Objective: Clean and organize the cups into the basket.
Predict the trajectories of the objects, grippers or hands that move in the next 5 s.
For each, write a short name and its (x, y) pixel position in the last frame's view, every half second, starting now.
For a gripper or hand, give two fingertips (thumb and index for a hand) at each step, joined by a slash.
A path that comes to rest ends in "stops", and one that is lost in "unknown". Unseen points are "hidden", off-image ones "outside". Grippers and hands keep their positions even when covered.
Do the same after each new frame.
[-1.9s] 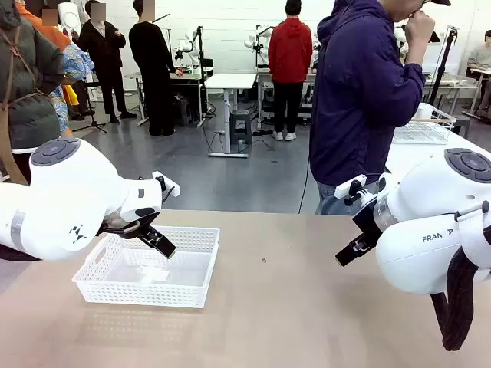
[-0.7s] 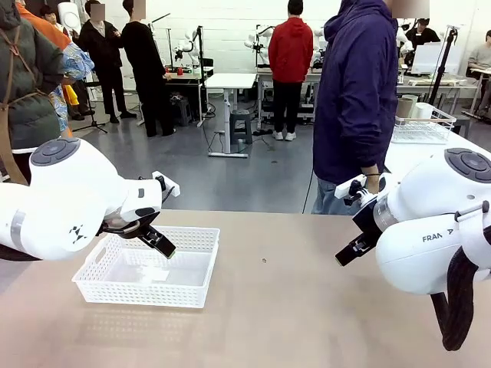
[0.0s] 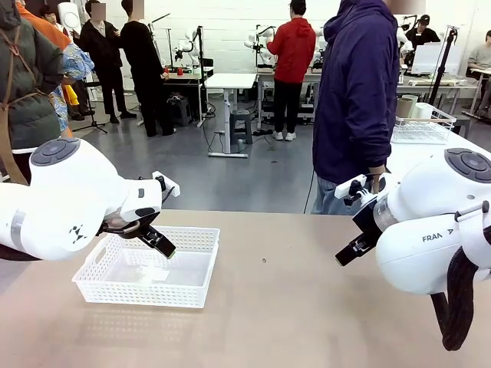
tall brown cup: (403, 112) (403, 112) hidden hidden (417, 87) (431, 82) hidden hidden hidden (408, 80) (409, 84)
blue towel: hidden hidden hidden hidden (454, 132) (439, 106) (431, 91) (431, 95) (427, 99) (421, 100) (424, 108)
hand on the right: (381, 193)/(377, 203) outside outside outside (466, 107)/(468, 116) (448, 73)/(454, 78) (430, 66)/(439, 71) (428, 76)/(438, 84) (436, 74)/(445, 81) (420, 72)/(427, 79) (435, 83)/(443, 91)
hand on the left: outside outside outside outside (413, 73)/(421, 82) (420, 70)/(428, 77) outside outside outside (400, 66)/(406, 74) outside
robot's left gripper: (170, 255)/(146, 238) (156, 233)/(132, 212) (129, 234)/(106, 208) (135, 233)/(111, 209) (95, 195)/(89, 200) (32, 174)/(44, 206) outside outside stops
robot's right gripper: (366, 242)/(340, 259) (369, 222)/(341, 243) (404, 203)/(366, 234) (390, 207)/(355, 232) (400, 191)/(378, 183) (469, 197)/(476, 168) outside outside outside stops

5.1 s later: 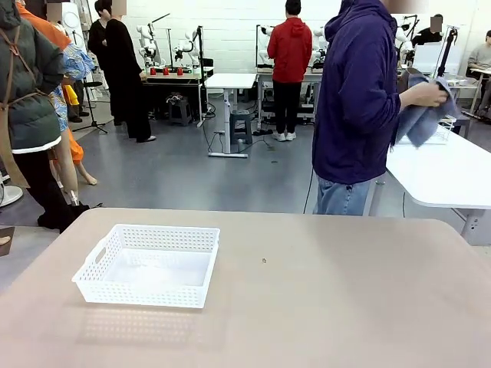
tall brown cup: (409, 85) (431, 132) (453, 179) (384, 262) stops
blue towel: (425, 110) (419, 121) (413, 132) (411, 136) (408, 136) (401, 128) (389, 127) (396, 122) (397, 123) (400, 126) (410, 126)
hand on the right: (440, 85)/(448, 94) (437, 128)/(461, 127) (435, 170)/(474, 159) (366, 249)/(381, 251) (344, 224)/(361, 238) (433, 135)/(438, 146) (398, 100)/(404, 107) (404, 99)/(410, 106) (404, 100)/(412, 110) (414, 105)/(420, 113) (424, 105)/(433, 110)
hand on the left: outside outside (424, 120)/(417, 113) (422, 127)/(415, 120) (417, 125)/(410, 119) (404, 112)/(401, 109) (386, 94)/(390, 100) (390, 92)/(394, 98) outside outside (405, 98)/(410, 102)
robot's left gripper: outside outside outside outside outside outside outside (25, 199)/outside (72, 223)/(33, 220) (92, 251)/(55, 247) (94, 253)/(57, 250)

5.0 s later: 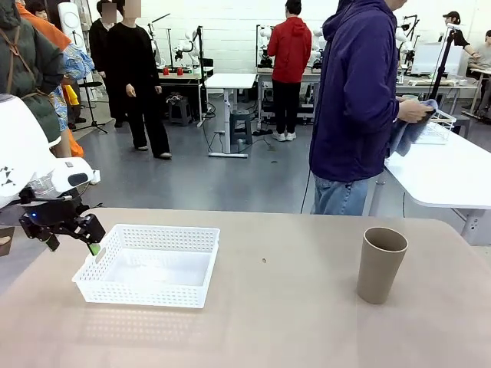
blue towel: (410, 126) (418, 115) (420, 119) (417, 122) (417, 124) (420, 122) (423, 108) (423, 109) (421, 107) stops
hand on the right: (424, 105)/(433, 110) (430, 101)/(436, 111) (428, 90)/(433, 95) (427, 88)/(430, 95) (426, 86)/(429, 94) (424, 85)/(428, 92) (419, 83)/(424, 88) (426, 84)/(436, 88) (424, 87)/(436, 93) stops
hand on the left: (405, 98)/(410, 102) (414, 87)/(416, 94) outside outside outside outside outside outside outside outside outside
robot's left gripper: (94, 253)/(57, 250) (95, 251)/(59, 248) (105, 257)/(70, 252) (105, 256)/(69, 251) (105, 256)/(69, 251) (105, 256)/(69, 251) (108, 259)/(73, 254) (113, 266)/(79, 263) (116, 267)/(83, 264) (116, 268)/(82, 265) (115, 271)/(81, 265)
robot's right gripper: outside (480, 268)/outside (448, 263)/(464, 283) (436, 261)/(455, 284) (436, 259)/(454, 283) (433, 259)/(450, 282) (418, 253)/(428, 279) (410, 264)/(420, 289) (394, 268)/(403, 293) (374, 273)/(382, 298) (364, 269)/(371, 293)

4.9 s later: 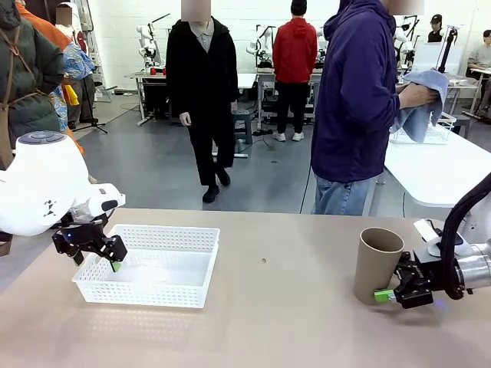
white plastic basket: (150, 266) (150, 266) (152, 266) (154, 266) (156, 266) (173, 268) (203, 269) (230, 268) (238, 270) stops
tall brown cup: (377, 266) (374, 268) (372, 268) (373, 269) (374, 270) (390, 243) (410, 179) (408, 187) (407, 189) (379, 184) (312, 198)
blue towel: (421, 104) (420, 105) (419, 105) (417, 105) (417, 106) (417, 107) (417, 105) (415, 106) (412, 106) (406, 106) hidden
hand on the right: (424, 86)/(438, 94) (423, 86)/(437, 94) (421, 86)/(435, 93) (420, 86)/(433, 93) (420, 86)/(433, 94) (420, 89)/(433, 97) (420, 89)/(434, 97) (418, 89)/(431, 97) (414, 89)/(427, 97) (409, 91)/(420, 98) outside
robot's left gripper: (115, 270)/(81, 265) (111, 273)/(86, 269) (100, 282)/(92, 280) (97, 282)/(92, 281) (96, 281)/(94, 281) (113, 283)/(111, 283) (144, 283)/(142, 283) (173, 279)/(171, 279) (181, 283)/(179, 282) stops
robot's right gripper: (367, 270)/(374, 295) (355, 271)/(361, 290) (353, 277)/(357, 286) (353, 280)/(354, 283) (353, 276)/(358, 288) (365, 251)/(378, 274) (380, 192)/(394, 212) (379, 199)/(393, 219) (379, 199)/(393, 219) (364, 198)/(375, 219) (318, 208)/(323, 230)

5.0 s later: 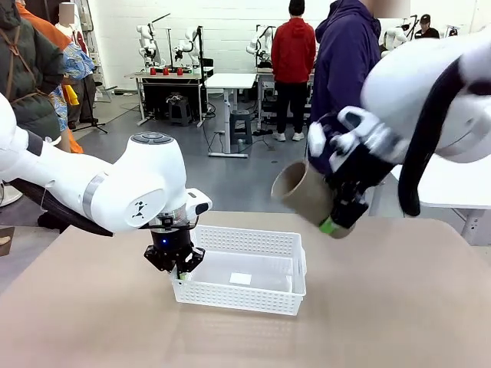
tall brown cup: (312, 198) (292, 240) (286, 241) (269, 248) (252, 255) (253, 264) (254, 273) (255, 278) stops
blue towel: hidden (410, 99) (409, 100) hidden hidden hidden hidden hidden hidden (411, 116) (413, 124)
hand on the right: outside outside outside outside outside outside outside outside outside (410, 80)/(417, 86) (419, 86)/(427, 92)
robot's right gripper: (318, 208)/(323, 230) (299, 244)/(304, 267) (298, 244)/(303, 266) (290, 247)/(296, 270) (264, 257)/(269, 280) (266, 273)/(269, 294) (266, 274)/(268, 298) (264, 271)/(266, 295) (286, 231)/(287, 255) (365, 193)/(372, 220) (428, 210)/(442, 237)

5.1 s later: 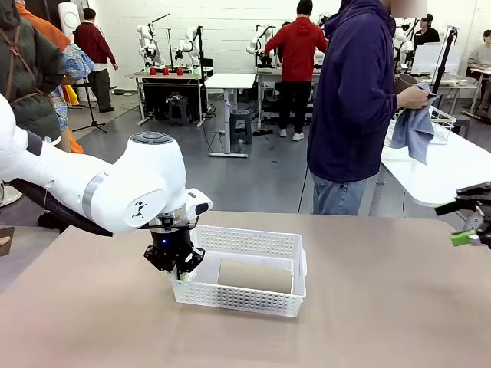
tall brown cup: (407, 89) (406, 103) (406, 124) (388, 211) (380, 251) (380, 262) stops
blue towel: (414, 125) (414, 130) (417, 137) (419, 138) (419, 136) (418, 131) (405, 125) (389, 119) (394, 119) (399, 120) (402, 122)
hand on the right: (420, 87)/(429, 94) (423, 86)/(435, 88) (419, 109)/(431, 113) (378, 200)/(387, 197) (385, 224)/(396, 218) (424, 201)/(440, 196) (415, 153)/(427, 153) (394, 97)/(399, 104) (399, 99)/(404, 108) (405, 98)/(410, 107) (411, 93)/(417, 101)
hand on the left: outside outside outside (429, 99)/(419, 116) (427, 97)/(417, 114) (423, 94)/(415, 110) outside outside outside (392, 87)/(395, 94) (399, 87)/(402, 94)
robot's right gripper: (437, 214)/(451, 240) (456, 229)/(470, 253) (455, 228)/(468, 252) (455, 228)/(469, 252) (455, 228)/(468, 252) (455, 228)/(468, 252) (451, 236)/(465, 260) (427, 267)/(444, 293) (420, 268)/(435, 293) (419, 268)/(435, 293) (400, 261)/(414, 285)

